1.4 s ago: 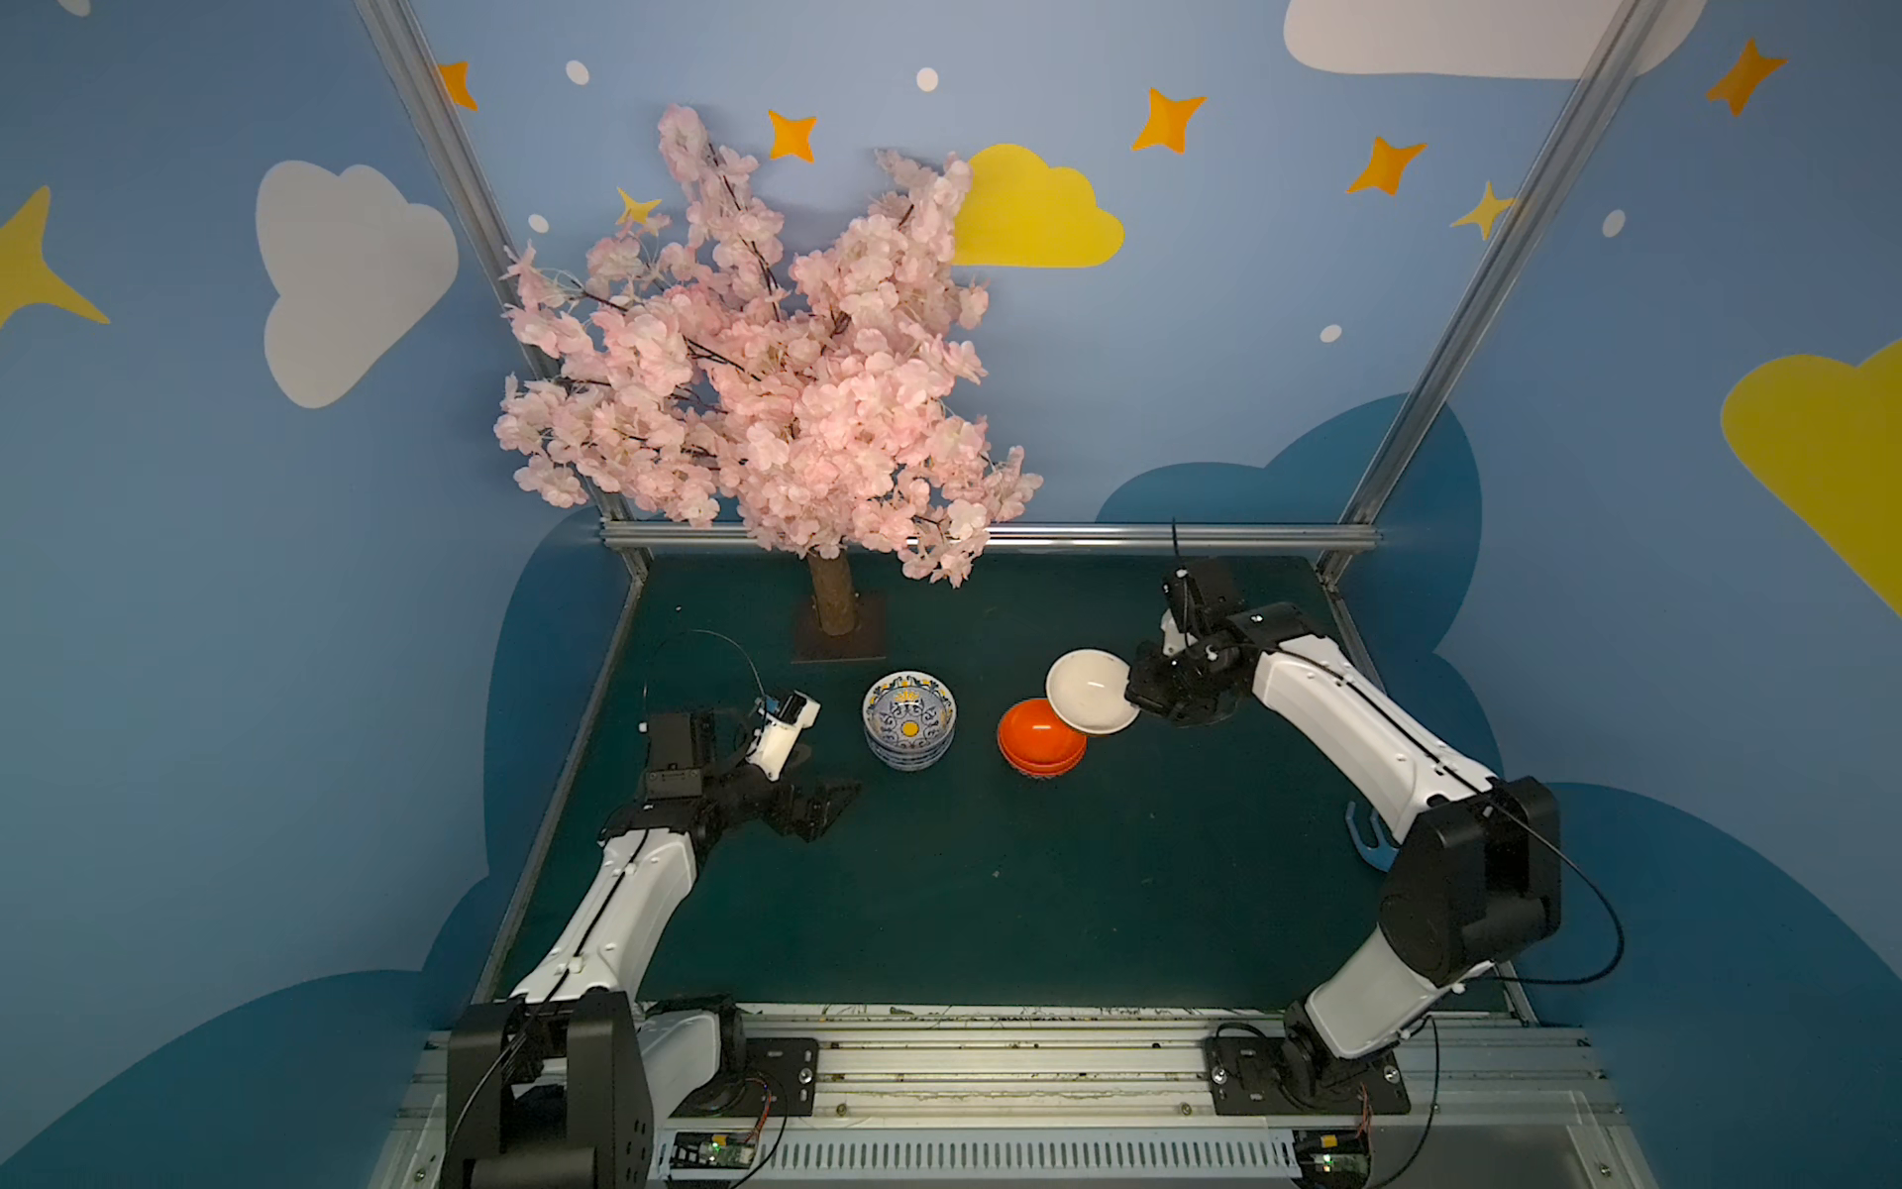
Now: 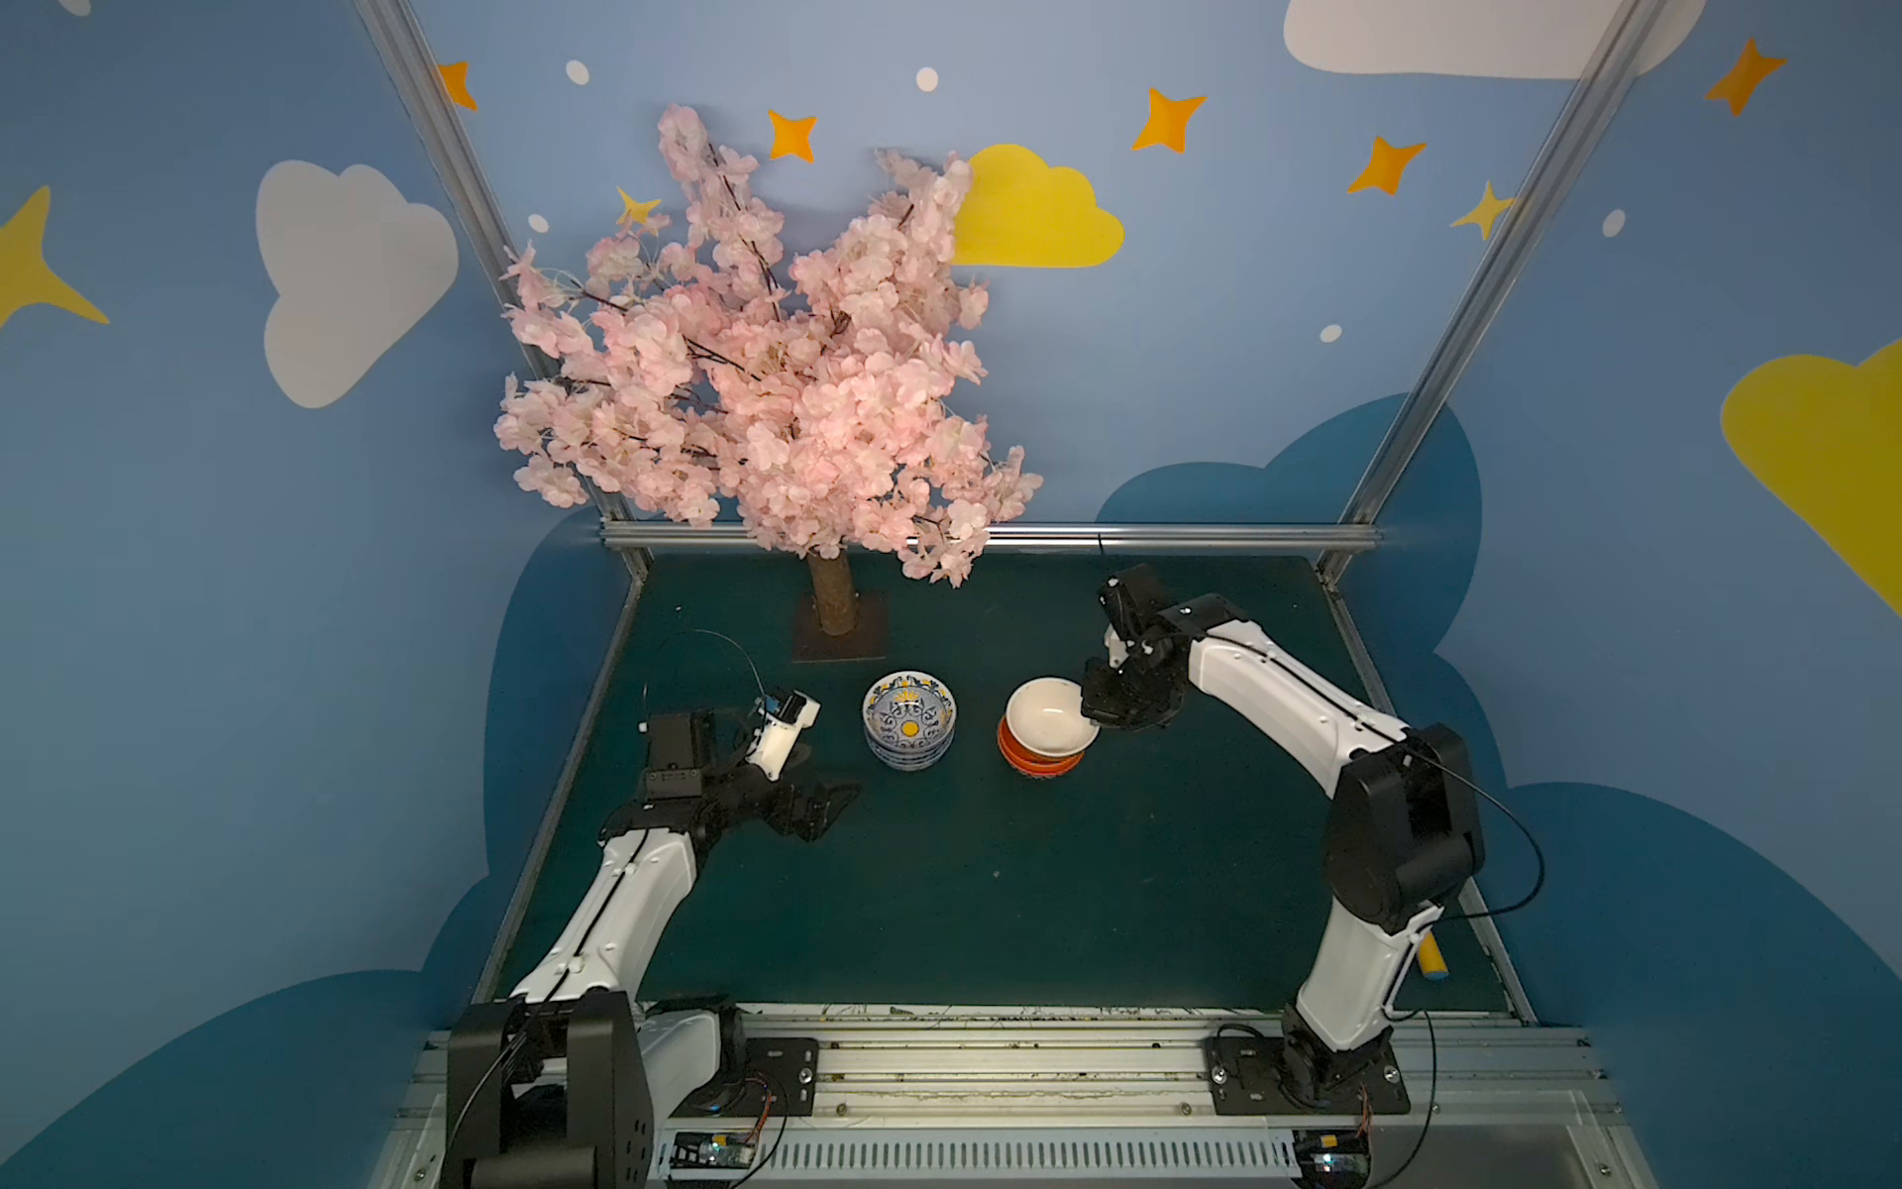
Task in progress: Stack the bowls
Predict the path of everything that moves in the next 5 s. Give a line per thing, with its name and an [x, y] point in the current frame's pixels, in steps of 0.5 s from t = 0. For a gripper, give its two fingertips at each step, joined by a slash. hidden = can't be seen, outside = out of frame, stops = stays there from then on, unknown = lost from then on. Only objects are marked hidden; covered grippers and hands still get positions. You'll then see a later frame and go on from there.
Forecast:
left gripper: [826, 829]/[862, 788] [826, 829]/[862, 786] [826, 829]/[862, 785] [824, 827]/[859, 782] [820, 823]/[854, 778] [816, 819]/[849, 774] [799, 791]/[823, 746] [823, 808]/[838, 758] [820, 800]/[829, 746] [826, 787]/[831, 742] [829, 779]/[832, 740]
right gripper: [1082, 710]/[1091, 719] [1077, 712]/[1087, 721] [1072, 713]/[1083, 722] [1079, 697]/[1086, 712] [1094, 669]/[1093, 695] [1108, 641]/[1100, 679] [1200, 666]/[1185, 713] [1251, 713]/[1242, 755] [1236, 749]/[1236, 794] [1229, 727]/[1231, 768] [1221, 719]/[1224, 758]

